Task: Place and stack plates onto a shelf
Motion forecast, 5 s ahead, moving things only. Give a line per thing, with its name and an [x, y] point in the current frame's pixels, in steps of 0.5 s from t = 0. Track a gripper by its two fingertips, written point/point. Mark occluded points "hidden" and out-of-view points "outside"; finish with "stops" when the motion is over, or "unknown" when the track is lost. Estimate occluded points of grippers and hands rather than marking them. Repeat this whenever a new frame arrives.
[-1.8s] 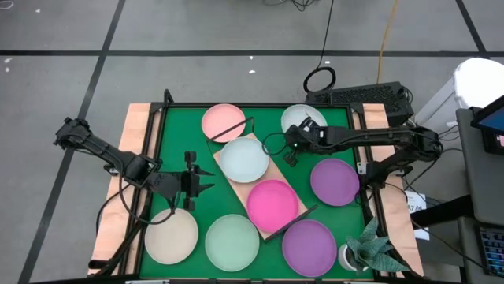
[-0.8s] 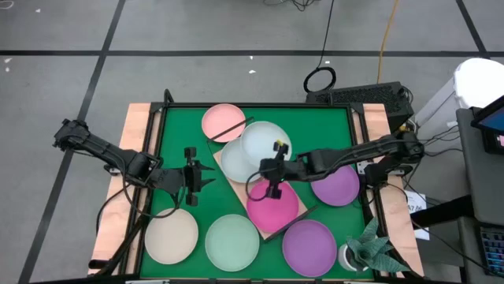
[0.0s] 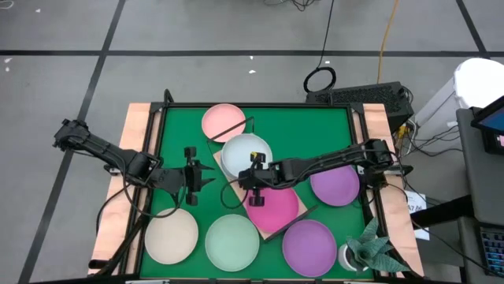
robot's right gripper: [245, 178]/[245, 178] [244, 178]/[244, 178] [242, 179]/[242, 179] [242, 178]/[242, 176] [247, 181]/[247, 176] [278, 177]/[279, 172] [309, 186]/[311, 182] [312, 198]/[313, 195] [324, 195]/[326, 191] [328, 205]/[329, 201] [329, 203]/[329, 199]

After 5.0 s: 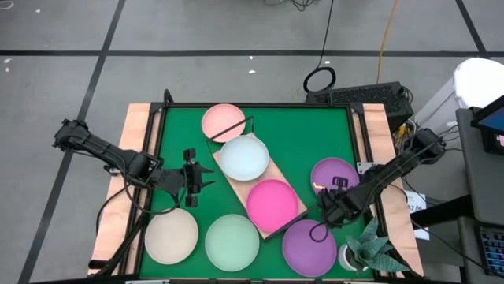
purple plate: [335, 181] [330, 180] [319, 166] [291, 168] [272, 179] [272, 181] [272, 183] [272, 187] [270, 200] [272, 206] [274, 204]
robot's left gripper: [215, 173]/[215, 182] [217, 173]/[217, 182] [220, 172]/[219, 181] [238, 173]/[237, 182] [255, 185]/[251, 192] [253, 193]/[252, 194] [253, 195]/[252, 196] [250, 205]/[250, 206] [249, 216]/[248, 217] [253, 219]/[252, 219] [257, 215]/[252, 219]
robot's right gripper: [329, 203]/[329, 199] [327, 199]/[327, 199] [327, 187]/[327, 187] [304, 188]/[304, 188] [295, 192]/[295, 192] [295, 194]/[295, 194] [292, 196]/[288, 190] [300, 195]/[297, 184] [292, 185]/[291, 174] stops

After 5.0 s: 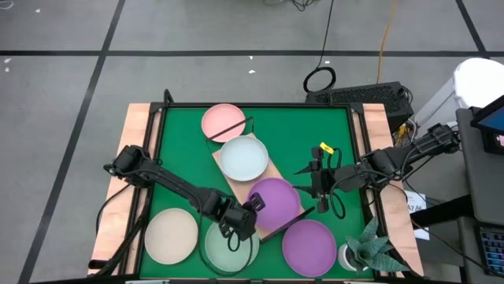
robot's left gripper: [257, 216]/[253, 219] [256, 213]/[250, 220] [244, 200]/[240, 209] [220, 184]/[218, 190] [204, 168]/[204, 174] [205, 173]/[205, 179] [206, 196]/[204, 203] [213, 229]/[210, 235] [208, 252]/[204, 256] [212, 254]/[208, 257] [211, 254]/[210, 254]
robot's right gripper: [292, 185]/[291, 174] [294, 186]/[294, 175] [298, 197]/[298, 187] [298, 195]/[298, 188] [298, 195]/[298, 188] [307, 226]/[305, 218] [310, 244]/[309, 237] stops

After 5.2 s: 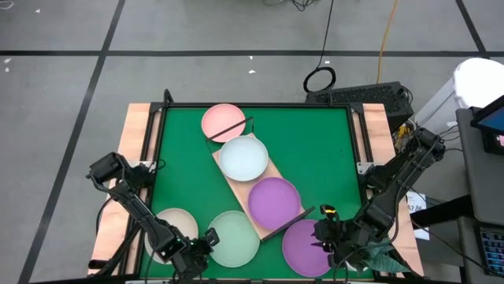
mint green plate: [233, 239] [232, 240] [232, 241] [225, 237] [229, 211] [243, 169] [245, 153] stops
robot's left gripper: [213, 251]/[210, 254] [211, 254]/[208, 256] [210, 256]/[210, 256] [201, 259]/[200, 259] [207, 230]/[206, 230] [226, 189]/[226, 189] [229, 173]/[229, 173] [230, 175]/[230, 175] [229, 173]/[228, 174] [233, 173]/[232, 176] [230, 192]/[228, 195]
robot's right gripper: [312, 245]/[311, 238] [311, 246]/[311, 238] [311, 246]/[310, 238] [311, 246]/[310, 238] [310, 244]/[309, 237] [310, 244]/[309, 237] [314, 237]/[312, 229] [317, 235]/[315, 227] [316, 231]/[314, 223] [314, 226]/[312, 218] [310, 239]/[308, 232]

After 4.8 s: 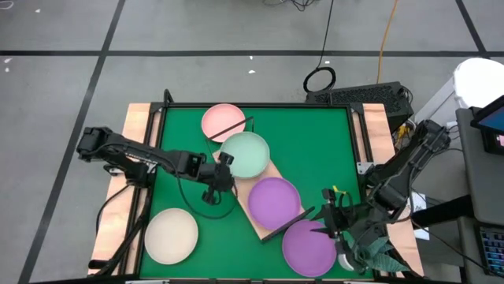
purple plate: [310, 248] [310, 248] [310, 248] [310, 248] [310, 248] [310, 248] [306, 252] [302, 257] [302, 255] [299, 256] [303, 254]
robot's left gripper: [232, 181]/[231, 183] [224, 203]/[223, 206] stops
robot's right gripper: [311, 230]/[309, 222] [308, 256]/[307, 249] [313, 262]/[311, 255] [321, 271]/[319, 264] [321, 280]/[319, 273] [321, 277]/[319, 272] [319, 278]/[319, 278] outside [316, 281]/[316, 281] [316, 282]/[316, 282] [327, 278]/[327, 278]

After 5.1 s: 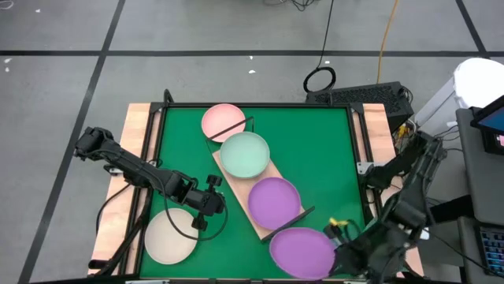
purple plate: [304, 253] [305, 224] [288, 191] [282, 181] [283, 186] [280, 193] [277, 198] stops
robot's left gripper: [223, 205]/[222, 208] [224, 206]/[223, 209] [224, 206]/[223, 209] [224, 206]/[223, 209] [223, 207]/[223, 210] [224, 207]/[223, 210] [224, 207]/[223, 210] [224, 207]/[223, 210] [202, 221]/[201, 224] [182, 248]/[182, 251] [181, 255]/[181, 267]
robot's right gripper: [330, 276]/[330, 276] [337, 246]/[337, 246] [315, 213]/[315, 213] [305, 195]/[305, 195] [307, 196]/[307, 196] [306, 203]/[306, 203] [301, 202]/[300, 201] [303, 192]/[302, 191] [299, 163]/[299, 163] stops

